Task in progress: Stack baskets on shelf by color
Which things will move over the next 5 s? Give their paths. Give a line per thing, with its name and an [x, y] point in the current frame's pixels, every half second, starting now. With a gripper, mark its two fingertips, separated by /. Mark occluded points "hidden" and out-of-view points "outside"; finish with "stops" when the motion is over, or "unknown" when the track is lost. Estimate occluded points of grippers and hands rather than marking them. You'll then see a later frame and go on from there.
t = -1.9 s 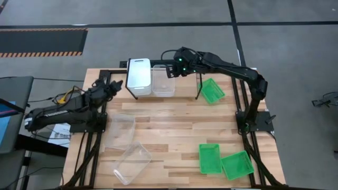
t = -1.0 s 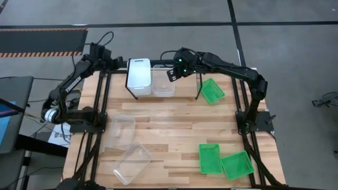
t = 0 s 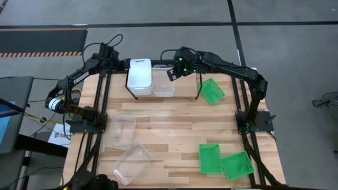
clear plastic basket: [120, 131] [120, 131] [120, 131] [120, 131] [121, 131] [126, 126] [130, 122] [128, 116] [129, 116] [146, 113] [161, 132]
robot's left gripper: [129, 66]/[129, 66] [129, 67]/[129, 67] [121, 78]/[121, 78] [113, 80]/[113, 80] [111, 83]/[111, 83] stops
robot's right gripper: [172, 72]/[176, 71] [172, 72]/[176, 71] [159, 94]/[162, 91] [136, 108]/[137, 105] [128, 116]/[131, 108] [135, 119]/[137, 112] [155, 123]/[156, 117] [136, 108]/[138, 103] [144, 112]/[146, 108] [164, 107]/[164, 107] [174, 120]/[177, 118]

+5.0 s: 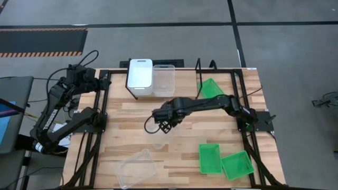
clear plastic basket: [161, 132] [166, 132] [167, 132] [162, 131] [162, 109] [164, 70] [166, 61] [165, 65] [164, 70] [165, 72] [164, 74]
robot's right gripper: [174, 120]/[177, 118] [165, 117]/[163, 108] [162, 124]/[159, 117] [165, 123]/[164, 122] [173, 109]/[173, 109] [172, 64]/[172, 64] [176, 67]/[176, 67] [173, 74]/[173, 74] [173, 75]/[173, 75] [174, 77]/[174, 77] [173, 78]/[174, 78]

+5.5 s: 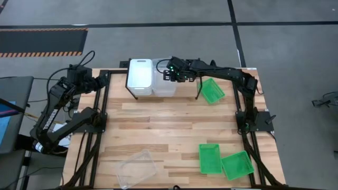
robot's left gripper: [108, 81]/[108, 81] [108, 81]/[108, 81] [110, 84]/[110, 84] [113, 101]/[113, 101] [121, 95]/[121, 95] [126, 131]/[126, 131] [123, 145]/[125, 149] [125, 153]/[126, 157] [127, 151]/[127, 155] [125, 160]/[125, 164] [123, 148]/[123, 148]
robot's right gripper: [171, 78]/[175, 79] [166, 74]/[173, 74] [160, 76]/[166, 75] [175, 104]/[179, 100] [187, 100]/[191, 95] [192, 97]/[196, 93] [193, 98]/[196, 93] [194, 99]/[198, 94] stops

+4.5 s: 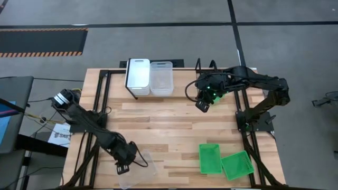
clear plastic basket: [136, 169] [133, 165] [153, 146] [165, 136] [167, 131] [166, 129] [166, 129] [166, 129] [166, 127] [164, 73] [161, 66]
robot's left gripper: [125, 160]/[125, 164] [123, 148]/[123, 148] [149, 124]/[149, 124] [166, 115]/[166, 116] [168, 113]/[166, 119] [161, 99]/[162, 105] [138, 94]/[142, 98] [135, 97]/[139, 101] [126, 93]/[127, 94] [119, 105]/[119, 105] [119, 107]/[119, 107]
robot's right gripper: [196, 99]/[199, 93] [196, 98]/[199, 93] [195, 98]/[198, 93] [193, 97]/[196, 91] [192, 94]/[196, 88] [184, 96]/[187, 92] [174, 118]/[177, 113] [172, 125]/[175, 121] [174, 124]/[174, 124] [169, 76]/[169, 76] [167, 70]/[167, 70]

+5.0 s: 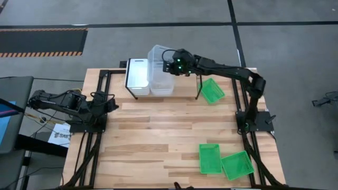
clear plastic basket: [161, 66] [163, 69] [162, 70] [160, 68] [156, 63] [157, 66] [159, 69] [158, 72] stops

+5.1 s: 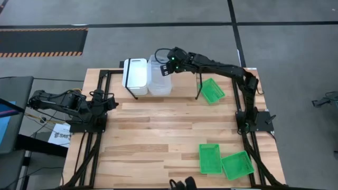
stack of white baskets: [135, 77] [135, 77] [135, 77] [135, 77] [135, 77] [135, 77] [132, 77] [130, 77] [127, 78] [124, 79] [121, 80]
robot's right gripper: [166, 67]/[171, 66] [168, 71]/[174, 69] [170, 74]/[174, 73] [171, 74]/[171, 74] [167, 62]/[169, 61] [157, 76]/[162, 73] [155, 81]/[161, 77] [160, 82]/[161, 81] [162, 80]/[162, 80] [162, 82]/[163, 81] [159, 80]/[164, 75]

